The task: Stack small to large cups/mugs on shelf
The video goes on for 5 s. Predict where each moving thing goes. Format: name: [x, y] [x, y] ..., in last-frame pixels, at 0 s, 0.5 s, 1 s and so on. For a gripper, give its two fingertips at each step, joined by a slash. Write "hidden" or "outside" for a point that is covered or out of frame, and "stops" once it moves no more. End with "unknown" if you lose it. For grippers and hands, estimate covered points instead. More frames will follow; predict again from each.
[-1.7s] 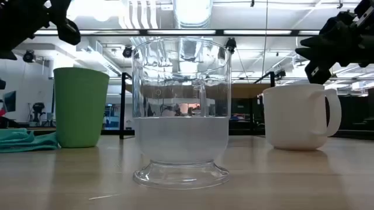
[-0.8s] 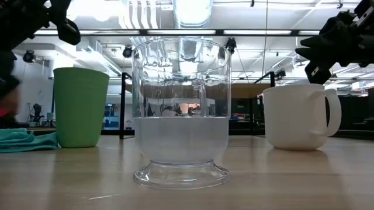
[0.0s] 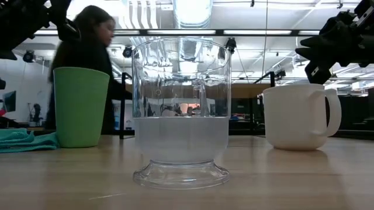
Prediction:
robot's right gripper: [299, 45]/[296, 51] [299, 45]/[296, 51] [305, 24]/[300, 31] outside outside outside outside [211, 1]/[209, 9] [217, 13]/[215, 23] [196, 5]/[191, 17] [177, 36]/[172, 45]

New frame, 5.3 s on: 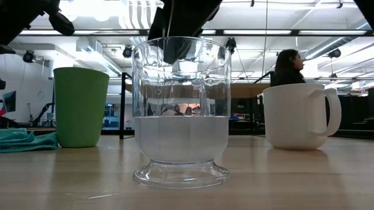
clear glass mug with liquid: [181, 112] [181, 112] [181, 112] [181, 107] [180, 80] [172, 56] [163, 46] [156, 45] [158, 50] [155, 53] [160, 58]
robot's left gripper: outside outside outside outside outside outside outside outside outside outside [93, 8]/[91, 3]
robot's right gripper: [171, 53]/[167, 61] [175, 66]/[170, 73] [173, 70]/[169, 78] [172, 89]/[169, 92] [159, 67]/[159, 67] [164, 38]/[164, 38] [170, 49]/[170, 49] [162, 40]/[162, 40] [165, 44]/[165, 44] [162, 49]/[162, 49] [167, 53]/[167, 53]

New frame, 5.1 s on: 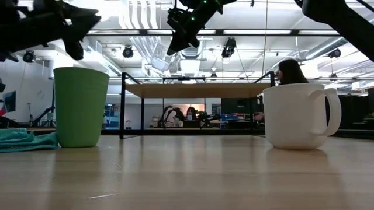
clear glass mug with liquid: [161, 59] [159, 57] [161, 58] [163, 60] [165, 62] [166, 65] [166, 67] [165, 67] [166, 67] [169, 69] [171, 71]
robot's left gripper: [101, 19]/[99, 14] [121, 18]/[122, 15] [138, 34]/[140, 33] [149, 56]/[150, 55] [154, 70]/[156, 68] [154, 73]/[156, 71] [153, 73]/[155, 72] [153, 74]/[154, 73] [153, 74]/[154, 73] [149, 64]/[150, 62] [146, 50]/[147, 48]
robot's right gripper: [167, 54]/[167, 54] [166, 52]/[166, 52] [168, 55]/[168, 55] [169, 55]/[169, 55] [169, 56]/[169, 56] [168, 63]/[168, 63] [166, 61]/[167, 63] [165, 61]/[167, 63] [167, 63]/[168, 64] [172, 68]/[172, 68] [172, 68]/[173, 68]

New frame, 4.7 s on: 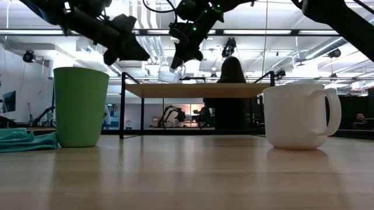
white mug: [299, 117] [299, 117] [299, 117] [299, 117] [299, 117] [299, 117] [299, 117] [299, 117] [283, 103] [245, 71] [218, 58]
robot's left gripper: [147, 55]/[149, 53] [146, 50]/[147, 48] [142, 42]/[144, 39] [136, 26]/[137, 23] [121, 3]/outside [123, 5]/[123, 2] [123, 6]/[124, 3] [121, 3]/outside [121, 3]/[122, 0] [121, 3]/[122, 0] [128, 13]/[129, 10]
robot's right gripper: [172, 68]/[172, 68] [171, 67]/[173, 69] [172, 44]/[174, 47] [210, 22]/[212, 28] [250, 63]/[251, 67] [284, 71]/[283, 74] [282, 86]/[280, 89] [281, 97]/[278, 99] [271, 99]/[271, 99] [240, 49]/[240, 49] [228, 50]/[228, 50]

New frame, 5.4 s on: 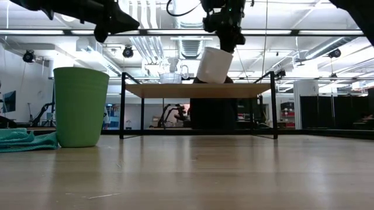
white mug: [214, 65] [203, 69] stops
robot's left gripper: [137, 24]/[137, 21] [134, 17]/[135, 14] [132, 14]/[133, 11] [132, 14]/[133, 11] [132, 14]/[133, 11] [128, 7]/[128, 4] outside [88, 27]/[86, 23] [76, 51]/[75, 46] [74, 66]/[73, 60] [81, 72]/[81, 67]
robot's right gripper: [222, 60]/[222, 60] [211, 61]/[212, 61] [212, 63]/[214, 64] [213, 57]/[215, 58] [208, 34]/[209, 37] outside outside outside outside/[158, 1] stops

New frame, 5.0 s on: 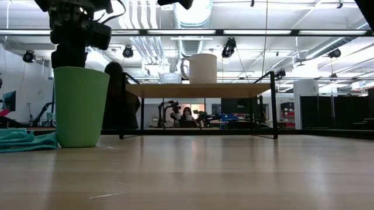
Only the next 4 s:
green plastic cup: [81, 107] [85, 103] [87, 104] [87, 104] [94, 94] [123, 70] [150, 61] [159, 59] [164, 58]
robot's left gripper: [81, 72]/[81, 67] [83, 80]/[83, 76] [83, 74]/[83, 70] [80, 70]/[79, 65] [83, 77]/[83, 74] [113, 59]/[113, 59] [141, 50]/[141, 50] [148, 43]/[148, 43] [152, 41]/[152, 41]
robot's right gripper: outside/[159, 2] outside/[159, 2] outside/[159, 2] [164, 15]/[164, 21] [158, 1]/[156, 7] outside outside/[158, 4] [178, 28]/[171, 29] [180, 28]/[174, 28]

